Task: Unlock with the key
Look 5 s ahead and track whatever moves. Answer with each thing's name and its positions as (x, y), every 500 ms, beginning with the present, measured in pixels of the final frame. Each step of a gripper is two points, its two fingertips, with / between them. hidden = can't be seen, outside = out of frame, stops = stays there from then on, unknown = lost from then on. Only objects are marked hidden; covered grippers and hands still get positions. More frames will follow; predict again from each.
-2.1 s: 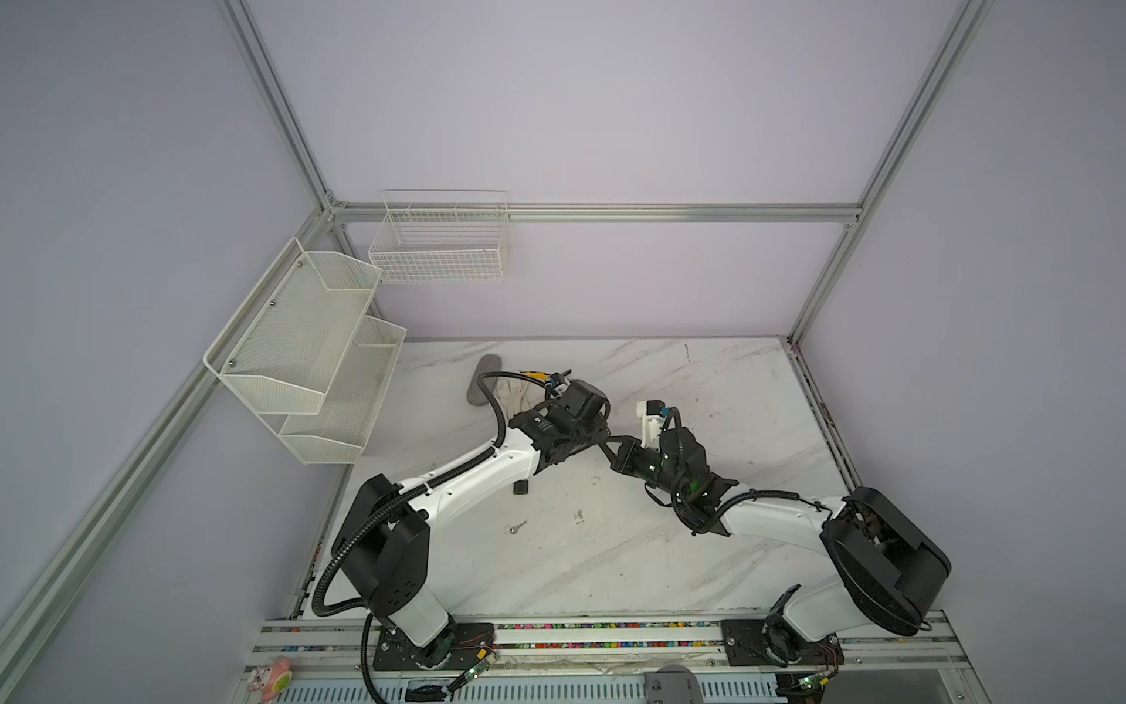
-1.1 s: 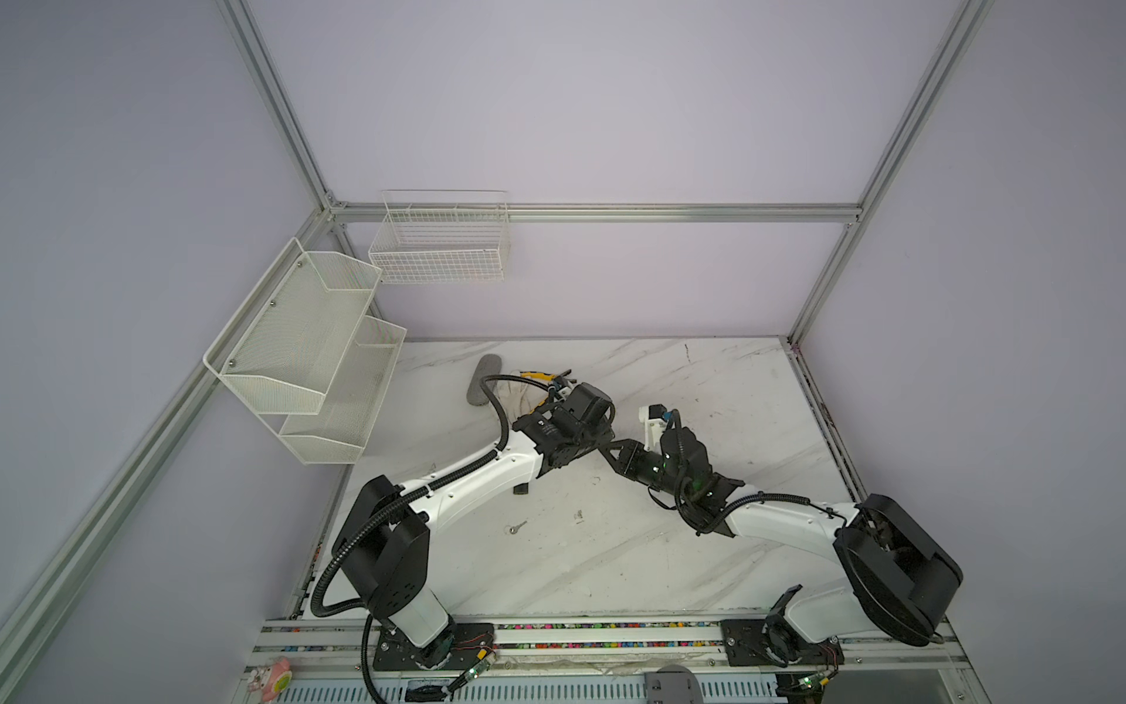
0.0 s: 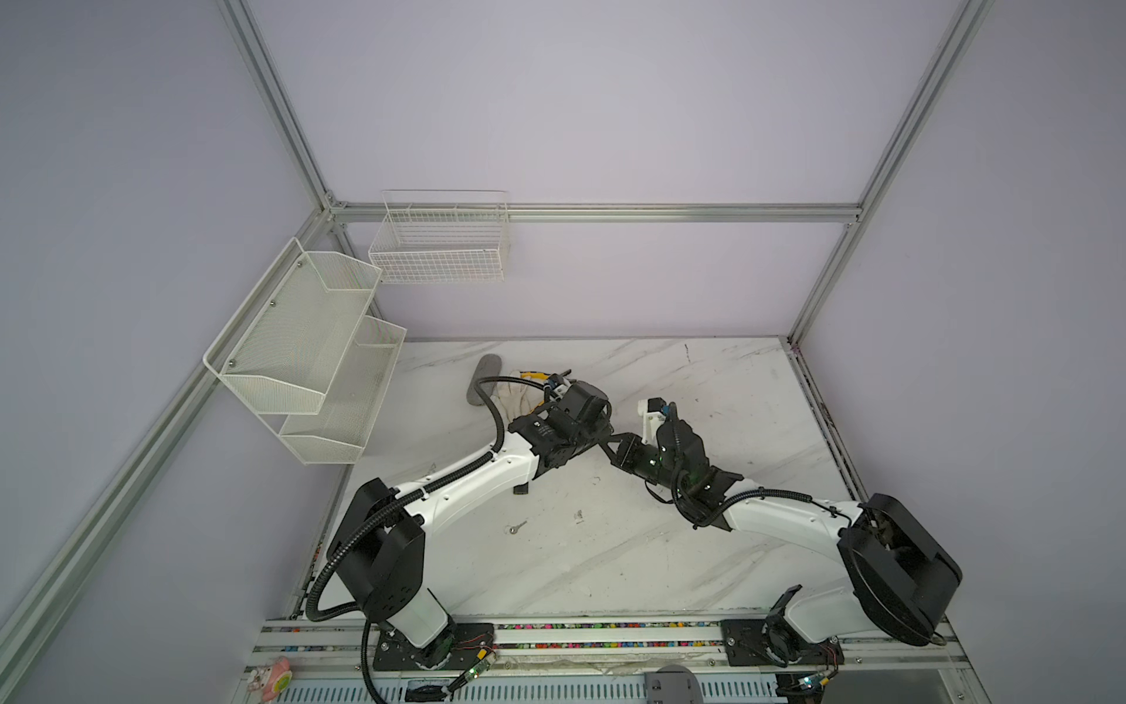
robot's left gripper: (593, 428)/(604, 421) (590, 421)/(600, 413) (595, 410)/(604, 401) (596, 406)/(604, 398) (589, 410)/(598, 403) (561, 402)/(573, 398) (570, 418)/(582, 424) stops
robot's right gripper: (600, 439)/(602, 440) (596, 433)/(596, 433) (599, 422)/(599, 423) (599, 418)/(600, 419) (598, 422)/(601, 424) (612, 404)/(628, 408) (601, 391)/(626, 388) (582, 401)/(610, 394) (583, 397)/(613, 390) (586, 397)/(620, 388) (593, 396)/(627, 388)

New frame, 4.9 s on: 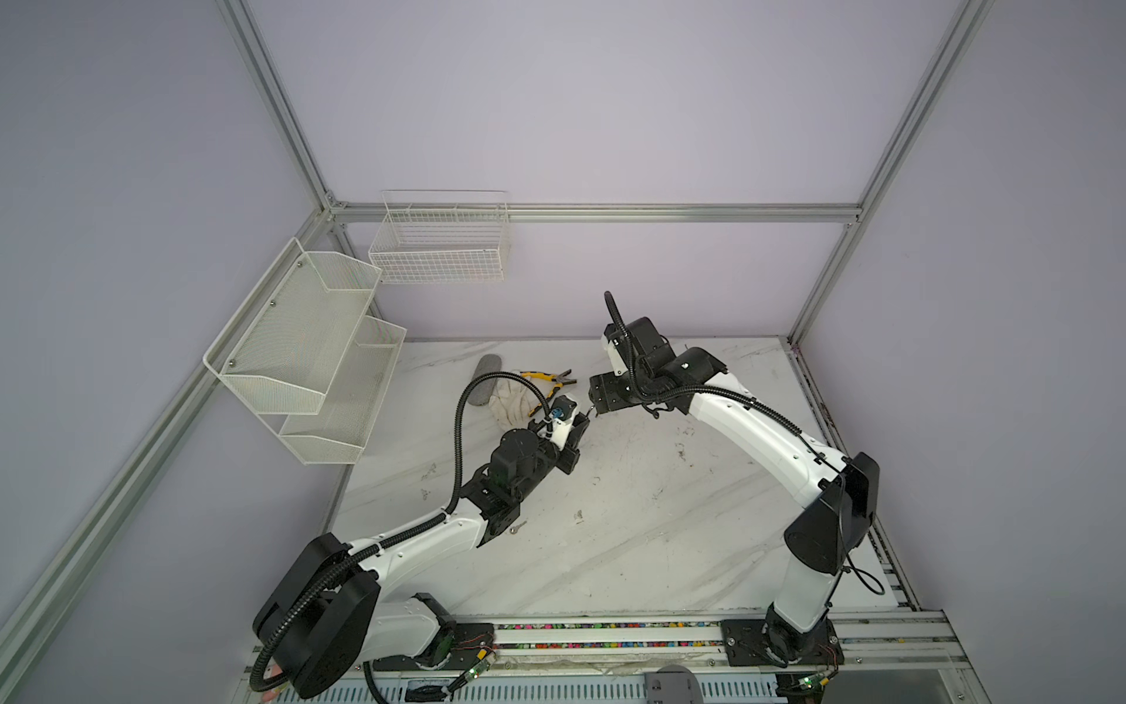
black padlock: (581, 417) (579, 418) (581, 421) hidden hidden hidden (574, 444) stops
robot's left gripper: (575, 412)/(586, 420) (574, 410)/(586, 417) (572, 429)/(584, 431) (571, 435)/(583, 435) (568, 438)/(580, 438) (568, 439)/(582, 439) (559, 418)/(587, 413) (501, 422)/(545, 404) (471, 448)/(515, 422) stops
robot's right gripper: (591, 396)/(625, 387) (599, 399)/(633, 390) (640, 401)/(672, 404) (641, 405)/(670, 412) (643, 403)/(671, 411) (644, 404)/(673, 410) (632, 407)/(662, 411) (563, 466)/(594, 458) (521, 522)/(555, 511) (504, 517)/(540, 507) (513, 524)/(550, 511)

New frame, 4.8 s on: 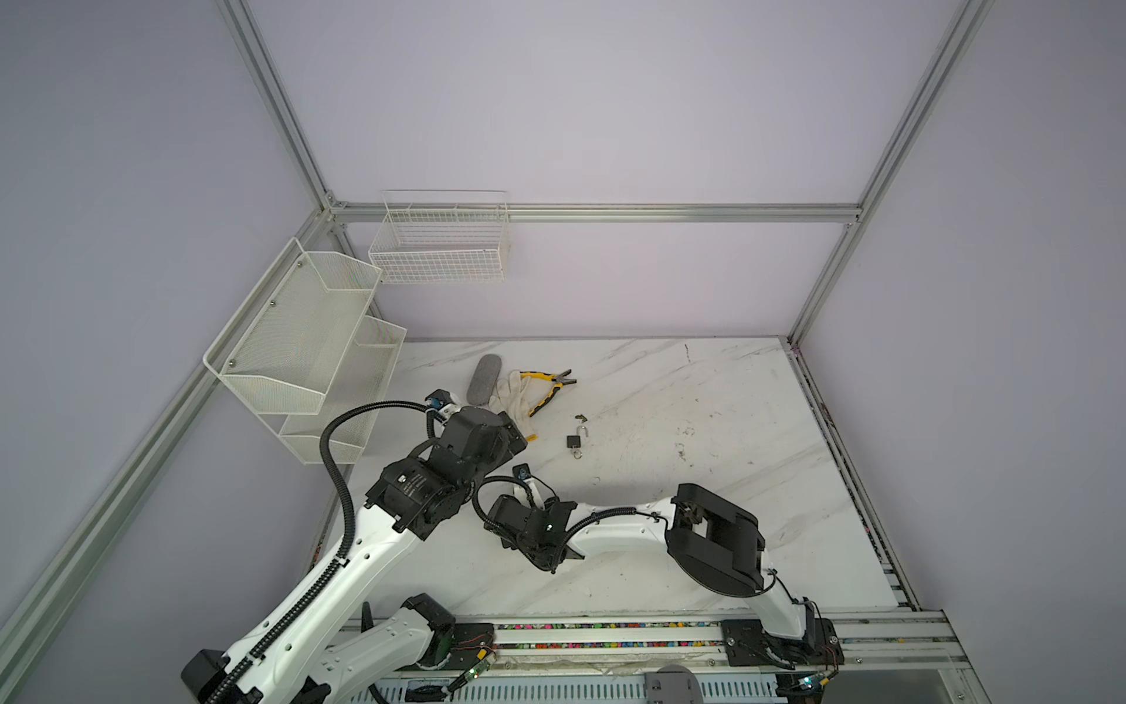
robot's left gripper: (470, 451)/(513, 424) (471, 451)/(514, 422) (477, 445)/(519, 416) (472, 442)/(513, 413) (458, 456)/(501, 427) (450, 462)/(493, 431) (448, 461)/(491, 430) (449, 462)/(492, 430) (449, 462)/(491, 430) (448, 450)/(494, 425) (491, 434)/(533, 434)
robot's right gripper: (506, 520)/(543, 508) (537, 532)/(575, 515) (526, 534)/(555, 511) (519, 534)/(536, 515) (518, 536)/(529, 521) (519, 541)/(528, 528) (519, 541)/(523, 535) (518, 540)/(519, 538) (527, 534)/(528, 532) (542, 485)/(543, 484) (578, 430)/(579, 430)

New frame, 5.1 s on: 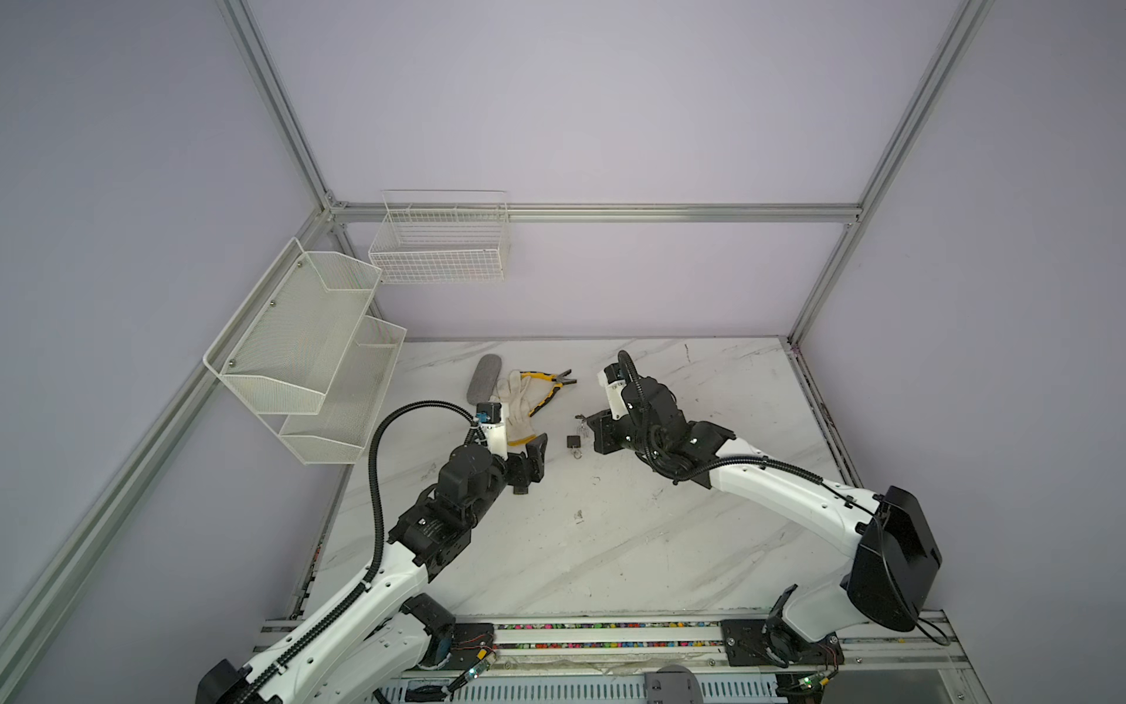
robot's left gripper: (507, 431)/(546, 436) (564, 431)/(586, 445) (587, 427)/(602, 441) (593, 426)/(602, 434) (594, 423)/(600, 428) (598, 424)/(600, 426) (599, 430)/(600, 431) (593, 440)/(593, 441) (598, 439)/(599, 440) stops
robot's right gripper: (587, 421)/(589, 421) (599, 418)/(600, 418) (600, 413)/(602, 413) (600, 412)/(601, 411) (600, 411)/(602, 411) (600, 411)/(602, 411) (601, 411)/(602, 410) (597, 412)/(608, 406) (591, 435)/(599, 426) stops

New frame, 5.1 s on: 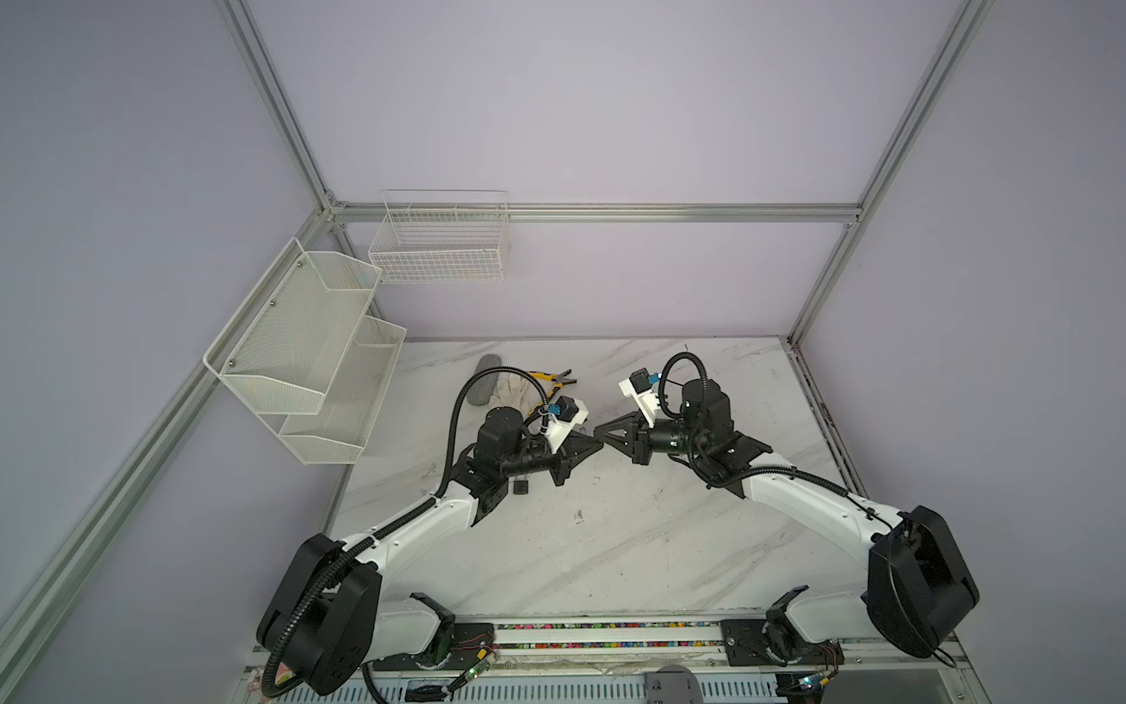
small silver key: (595, 435) (596, 428) (595, 415) (594, 402) (593, 389) (595, 386) (596, 384) (596, 382) (586, 405) (605, 419) (609, 419)
robot's left gripper: (602, 443)/(602, 444) (603, 438)/(603, 439) (590, 418)/(604, 436) (568, 398)/(585, 393) (582, 385)/(591, 377) (586, 383)/(591, 378) (589, 384)/(593, 380) (593, 382)/(593, 382) (582, 403)/(583, 403) (600, 418)/(601, 418) (604, 416)/(605, 417)
robot's right gripper: (595, 434)/(597, 431) (596, 428)/(597, 426) (600, 416)/(601, 415) (609, 386)/(610, 387) (597, 384)/(597, 385) (598, 378)/(598, 379) (600, 377)/(600, 377) (600, 377)/(600, 377) (613, 372)/(619, 376) (609, 411)/(615, 408) (612, 430)/(617, 426)

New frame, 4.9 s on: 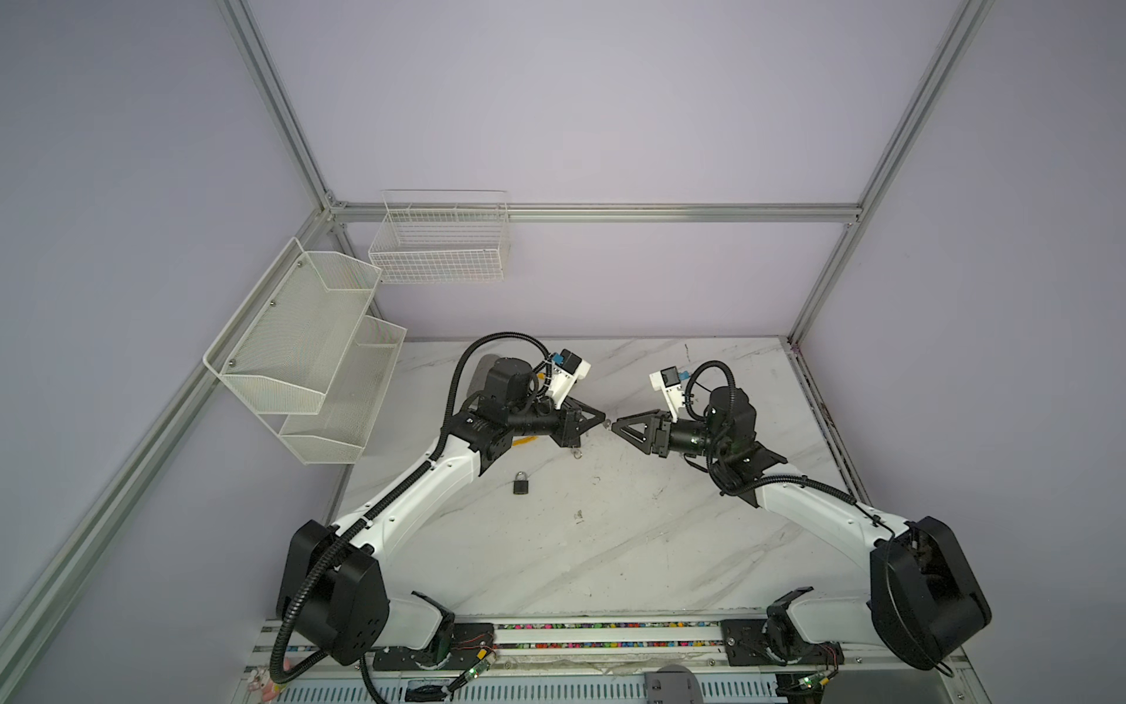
small silver key: (609, 419) (612, 419) (611, 420) (611, 420) (612, 419) (614, 429) (612, 451) (608, 458) stops
robot's left gripper: (603, 416)/(604, 417) (608, 415)/(609, 415) (609, 417)/(609, 418) (609, 416)/(609, 417) (602, 406)/(616, 417) (540, 407)/(573, 409) (510, 478)/(544, 469) (512, 493)/(540, 485) (513, 491)/(537, 484) stops
robot's right gripper: (613, 428)/(617, 424) (609, 433)/(611, 430) (610, 427)/(612, 424) (609, 429)/(609, 428) (610, 426)/(610, 426) (621, 427)/(622, 427) (609, 464)/(611, 464) stops

